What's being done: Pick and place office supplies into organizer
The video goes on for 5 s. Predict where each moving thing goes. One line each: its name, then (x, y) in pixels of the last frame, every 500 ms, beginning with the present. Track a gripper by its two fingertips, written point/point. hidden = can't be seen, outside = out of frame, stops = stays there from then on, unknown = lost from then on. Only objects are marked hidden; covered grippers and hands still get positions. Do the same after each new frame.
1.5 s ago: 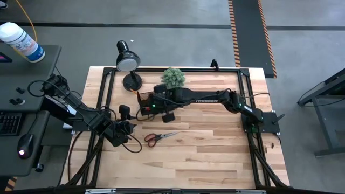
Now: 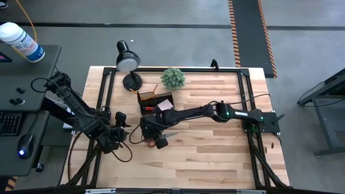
red-handled scissors: (159, 138) (159, 138) (159, 138) (158, 138) (158, 138) (158, 138) (158, 138) (158, 133) (153, 116) (139, 94) (135, 88)
robot's right gripper: (151, 139)/(150, 136) (151, 142)/(150, 139) (150, 141)/(149, 138) (151, 141)/(148, 136) (151, 141)/(149, 135) (152, 142)/(150, 138) (153, 141)/(152, 139) (155, 134)/(154, 132) (149, 112)/(149, 109) (126, 93)/(126, 90) (126, 82)/(126, 79)

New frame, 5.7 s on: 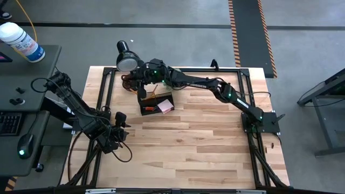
red-handled scissors: (135, 86) (135, 87) (136, 88) (137, 89) (138, 90) (141, 94) (143, 97) stops
robot's right gripper: (126, 82)/(126, 80) (126, 84)/(126, 82) (129, 85)/(129, 83) (130, 87)/(130, 83) (129, 81)/(130, 79) (130, 83)/(131, 81) (135, 90)/(137, 87) (137, 95)/(140, 88) (156, 98)/(157, 95) (174, 116)/(174, 115) (191, 120)/(191, 120)

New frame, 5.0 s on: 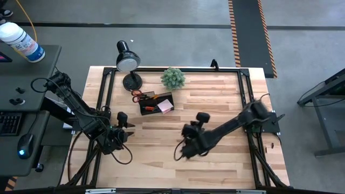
robot's left gripper: (135, 126)/(134, 132) (139, 121)/(139, 127) (137, 117)/(137, 123) (133, 122)/(133, 124) (136, 118)/(136, 118) (137, 114)/(137, 115) (136, 105)/(136, 105) (136, 107)/(136, 107) stops
robot's right gripper: (191, 120)/(191, 120) (195, 121)/(195, 121) (201, 116)/(201, 116) (201, 115)/(201, 115) (201, 114)/(201, 114) (201, 115)/(201, 115) (201, 115)/(201, 115) (205, 114)/(205, 114) (209, 108)/(209, 108) (214, 107)/(214, 107) (215, 106)/(215, 106)

